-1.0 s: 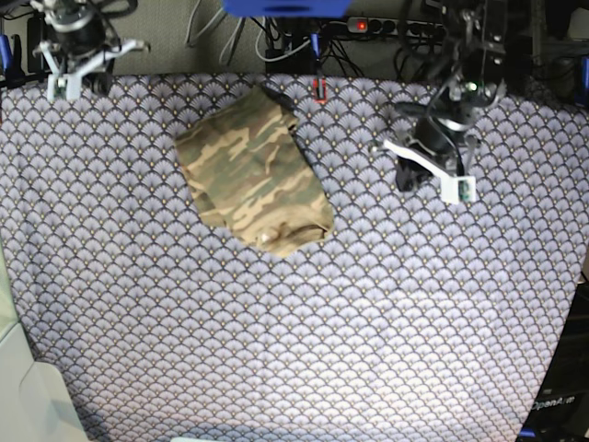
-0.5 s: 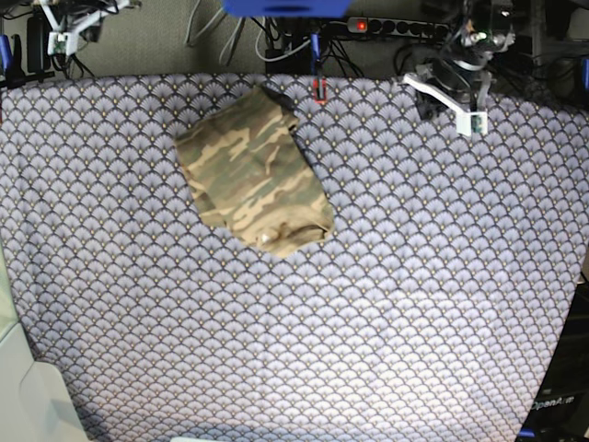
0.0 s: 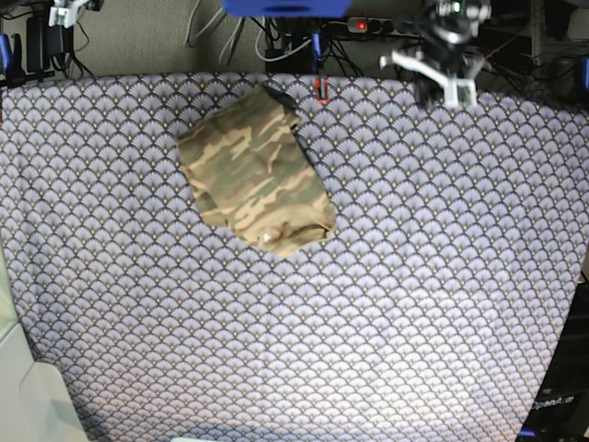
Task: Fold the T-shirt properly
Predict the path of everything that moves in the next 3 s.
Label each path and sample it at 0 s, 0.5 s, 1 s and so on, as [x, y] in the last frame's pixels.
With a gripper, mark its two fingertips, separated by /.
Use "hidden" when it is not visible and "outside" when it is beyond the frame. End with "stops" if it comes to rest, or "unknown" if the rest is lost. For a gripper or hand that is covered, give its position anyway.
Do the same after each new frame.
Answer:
robot's left gripper: [414, 100]/[413, 100] [408, 90]/[406, 90] [407, 29]/[405, 29] [404, 24]/[403, 24] [389, 60]/[385, 61] [387, 43]/[381, 43] [380, 24]/[375, 24]
robot's right gripper: [102, 9]/[101, 9] [94, 15]/[93, 15] outside outside [175, 31]/[174, 31] [182, 16]/[180, 15] [199, 9]/[190, 6]

